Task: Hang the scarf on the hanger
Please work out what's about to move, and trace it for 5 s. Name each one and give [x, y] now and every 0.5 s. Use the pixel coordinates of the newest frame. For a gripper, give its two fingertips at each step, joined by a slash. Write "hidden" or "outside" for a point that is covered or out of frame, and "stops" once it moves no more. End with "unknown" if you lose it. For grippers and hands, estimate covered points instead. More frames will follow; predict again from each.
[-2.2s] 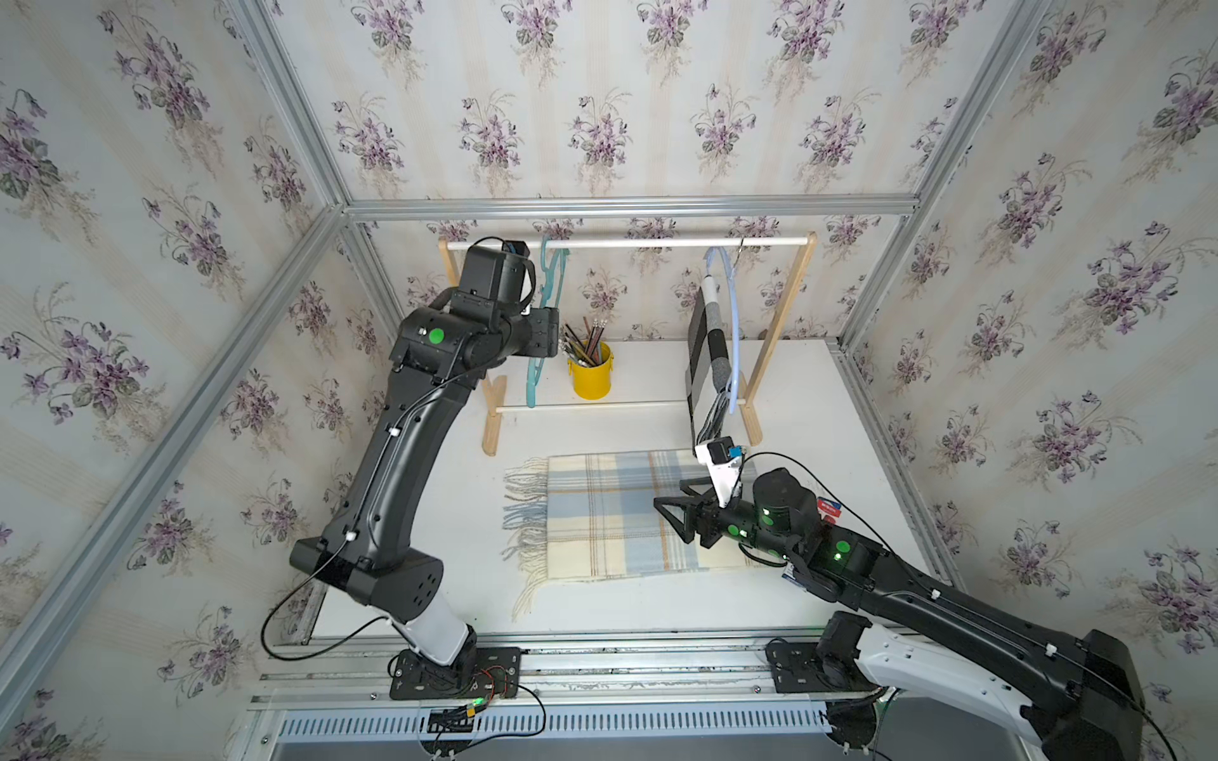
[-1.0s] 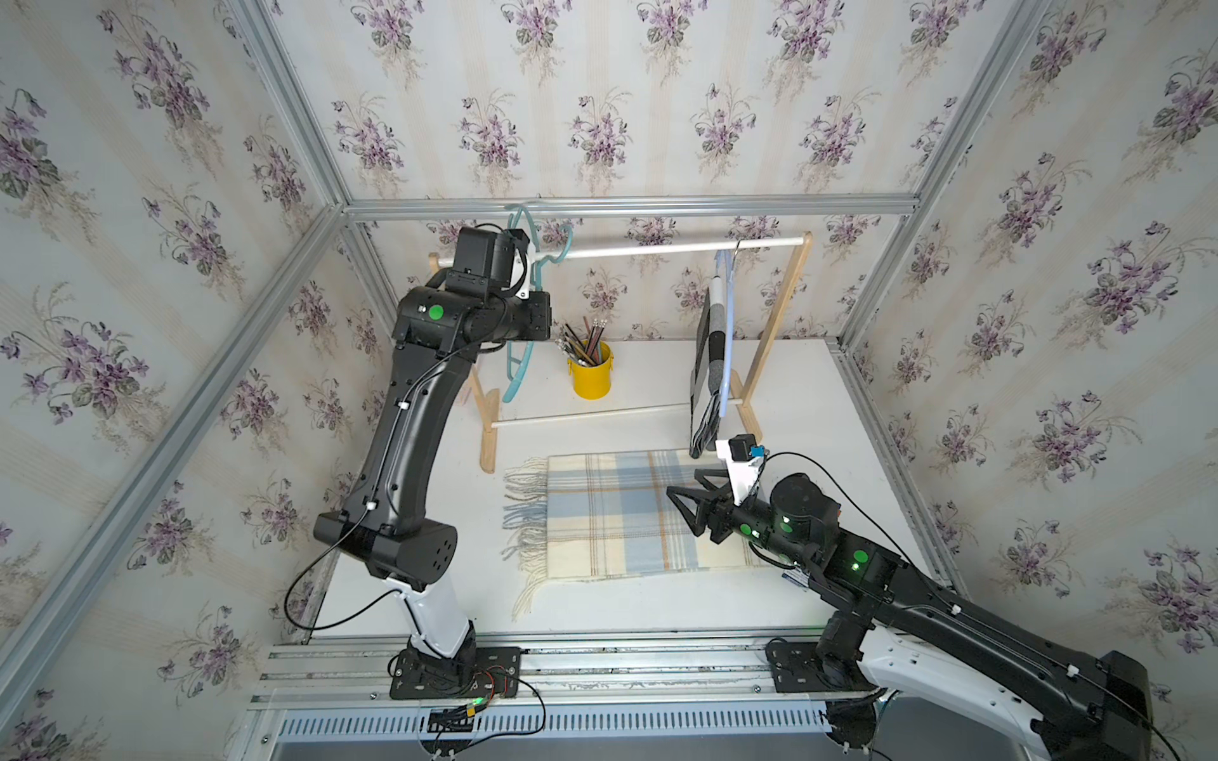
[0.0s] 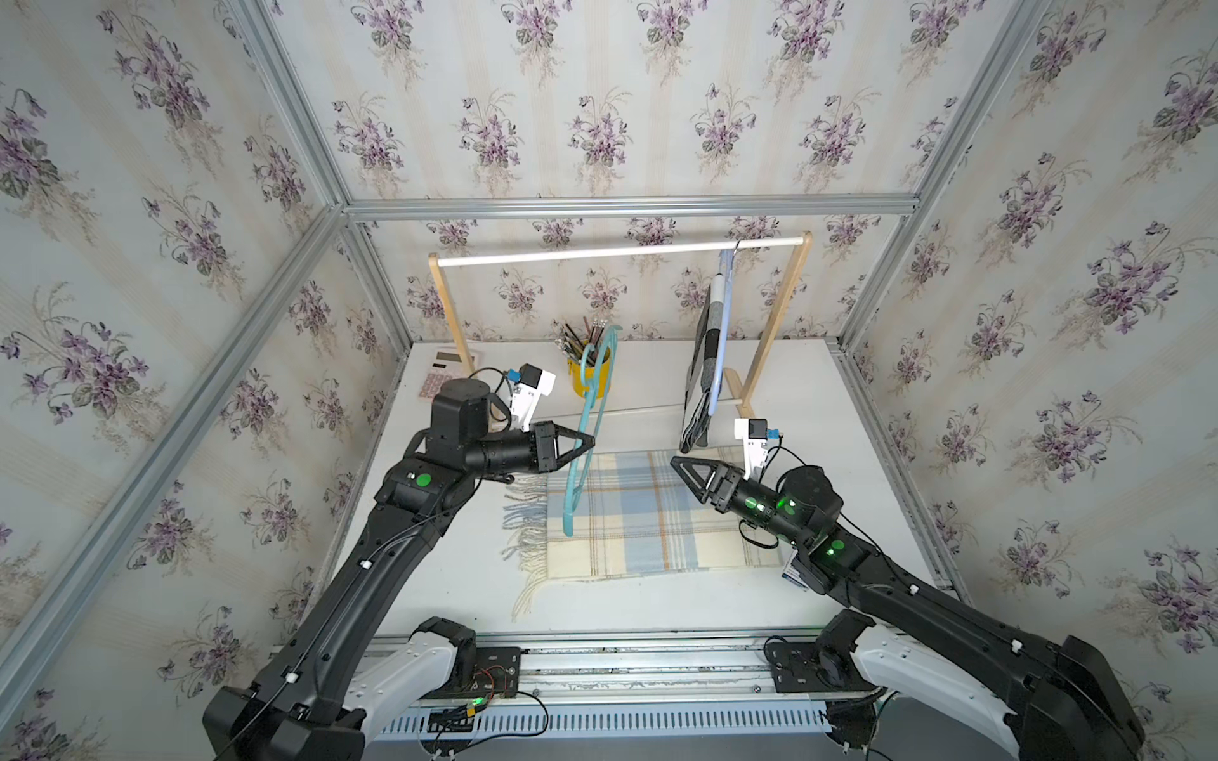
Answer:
teal plastic hanger: [590, 422] [615, 470] [620, 481] [621, 479] [625, 481] [623, 488] [618, 494] [593, 498] [593, 505] [617, 508] [621, 515]
robot's left gripper: [591, 441]/[593, 441] [617, 493]/[618, 493] [621, 504]/[623, 504] [609, 500]/[621, 502] [563, 482]/[591, 487] [584, 460]/[608, 466] [600, 459]/[605, 460] [569, 471]/[573, 472] [560, 475]/[564, 474] [594, 466]/[598, 465] [594, 480]/[597, 479]
robot's right gripper: [672, 461]/[683, 462] [642, 455]/[644, 460] [631, 428]/[632, 438] [632, 430]/[632, 432] [629, 440]/[630, 442] [621, 446]/[623, 448] [620, 449]/[621, 451] [614, 460]/[632, 468] [705, 487]/[731, 495] [751, 484]/[775, 501] [752, 498]/[760, 503]

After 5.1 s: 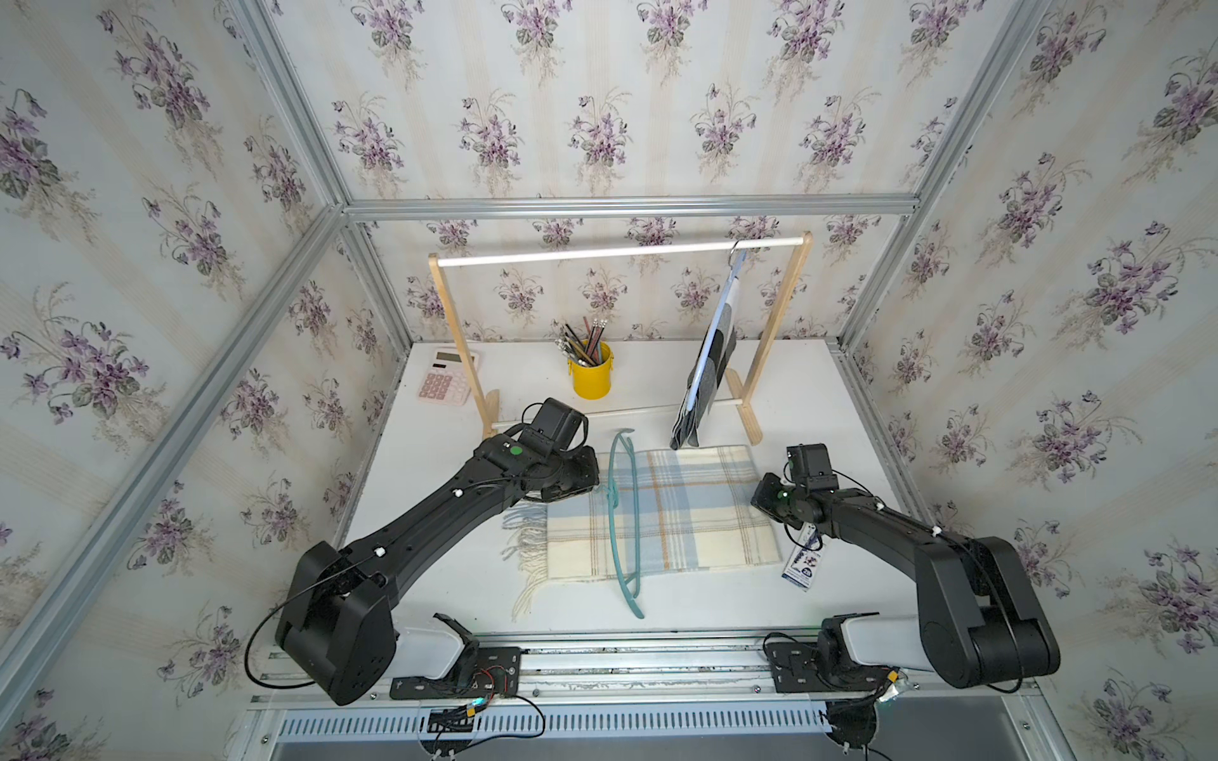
cream and blue plaid scarf: [643, 514] [633, 514] [612, 517] [597, 517] [587, 516] [581, 517] [580, 517] [577, 516] stops
robot's left gripper: [594, 481]/[597, 480] [592, 481]/[595, 480] [589, 485]/[592, 484] [585, 488]/[587, 487] [585, 477]/[588, 476] [584, 471]/[587, 470] [587, 470]/[590, 468] [562, 480]/[564, 478] [573, 468]/[575, 466] [595, 453]/[598, 452] [604, 450]/[607, 449]
robot's right gripper: [754, 498]/[757, 499] [721, 505]/[722, 506] [646, 509]/[647, 510] [615, 489]/[616, 491] [593, 494]/[594, 495] [581, 502]/[589, 511] [603, 497]/[618, 511] [597, 489]/[608, 500] [624, 477]/[640, 486] [652, 537]/[676, 525] [627, 550]/[651, 533]

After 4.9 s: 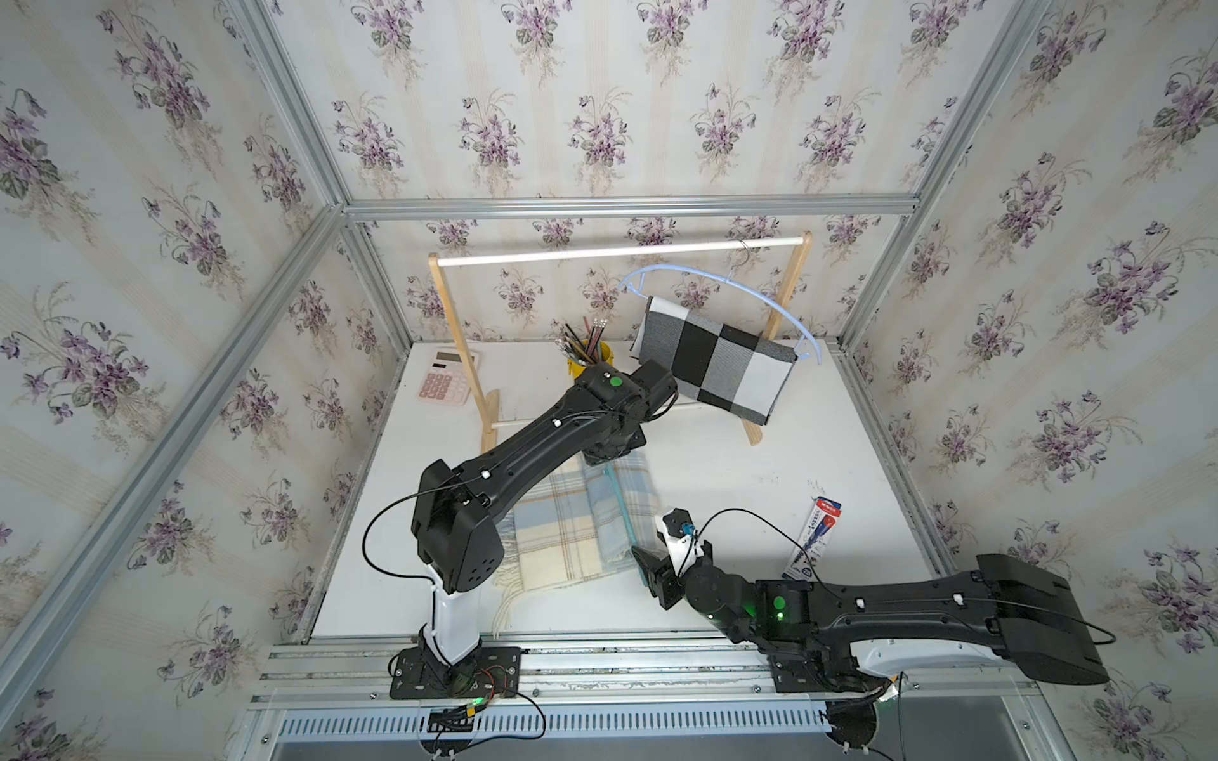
teal plastic hanger: [620, 500] [621, 500] [624, 500] [632, 498] [636, 488] [637, 487] [639, 487] [630, 481] [613, 475] [599, 471] [607, 454]
robot's left gripper: [603, 449]/[606, 448] [604, 451]/[607, 449] [607, 452]/[610, 451] [585, 460]/[623, 448] [554, 509]/[586, 496] [593, 506]/[614, 495] [607, 498]/[609, 497] [563, 493]/[565, 492] [529, 514]/[531, 513] [537, 488]/[538, 487] [534, 496]/[536, 495]
robot's right gripper: [633, 550]/[656, 533] [621, 534]/[637, 525] [627, 517]/[632, 515] [637, 514]/[642, 512] [646, 510]/[651, 509] [646, 510]/[651, 510] [649, 509]/[654, 508] [647, 500]/[653, 499] [639, 493]/[644, 492] [637, 494]/[642, 493] [636, 477]/[641, 476]

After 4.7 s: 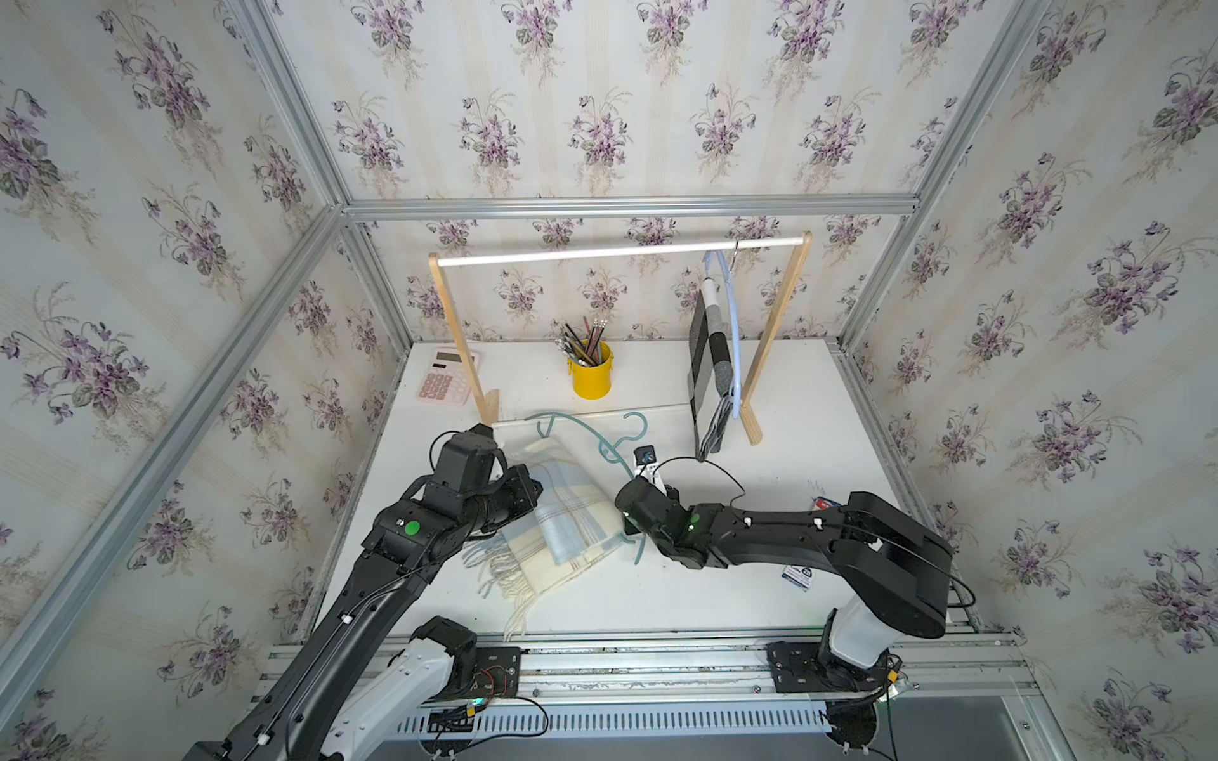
teal plastic hanger: [596, 470] [615, 443] [632, 405] [645, 409] [661, 394] [676, 377] [680, 376] [662, 395] [649, 402] [644, 403] [642, 412]
cream and blue plaid scarf: [552, 516] [563, 497] [577, 464] [586, 464] [611, 452] [638, 422] [644, 422] [643, 442] [639, 447] [632, 446] [624, 449]
robot's left gripper: [540, 488]/[541, 487] [529, 510]/[530, 509] [532, 495]/[534, 494] [531, 491]/[533, 490] [571, 505]/[572, 503] [604, 492]/[612, 484] [576, 486]/[596, 469] [548, 422]/[572, 399] [595, 378]/[619, 352] [624, 358]/[637, 344] [630, 358]/[632, 355]
robot's right gripper: [633, 492]/[638, 491] [649, 463]/[653, 462] [667, 423]/[672, 422] [687, 426]/[692, 424] [701, 410]/[707, 408] [714, 400]/[720, 399] [719, 398]/[725, 396] [706, 416]/[711, 414] [701, 415]/[706, 412] [698, 417]/[703, 414] [690, 427]/[695, 423]

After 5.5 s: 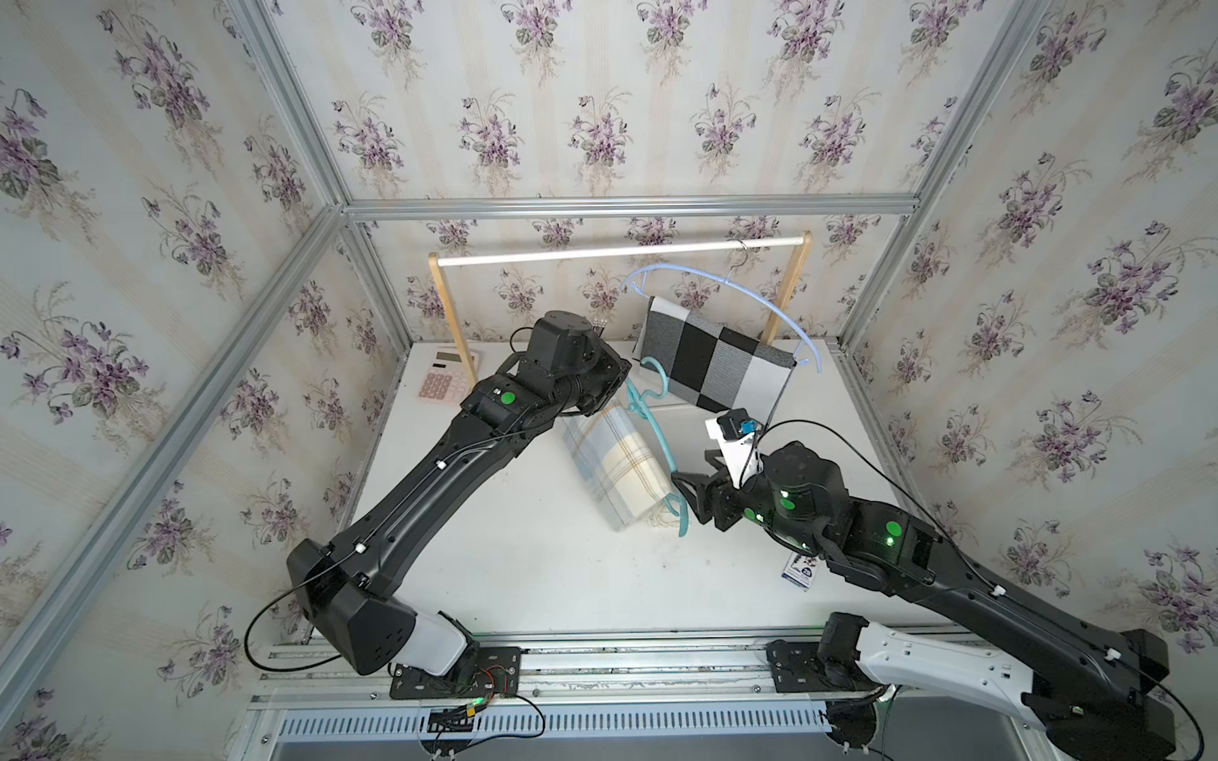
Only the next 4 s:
teal plastic hanger: [641, 424] [642, 418] [647, 395] [649, 348] [646, 323] [642, 323] [637, 327] [631, 327] [628, 325]
cream and blue plaid scarf: [617, 455] [619, 449] [619, 433] [632, 378] [635, 355] stops
robot's left gripper: [626, 366]/[628, 363] [625, 366]/[628, 362] [578, 379]/[602, 349] [467, 436]/[505, 397] [455, 458]/[497, 420] [460, 471]/[503, 434] [461, 478]/[506, 443] [445, 489]/[495, 463] [459, 452]/[508, 451]
robot's right gripper: [671, 477]/[703, 456] [657, 483]/[665, 478] [657, 448]/[663, 446] [650, 395]/[656, 394] [639, 364]/[645, 364] [635, 364]/[640, 364] [621, 380]/[664, 378] [697, 463]/[742, 461] [777, 455]/[830, 461]

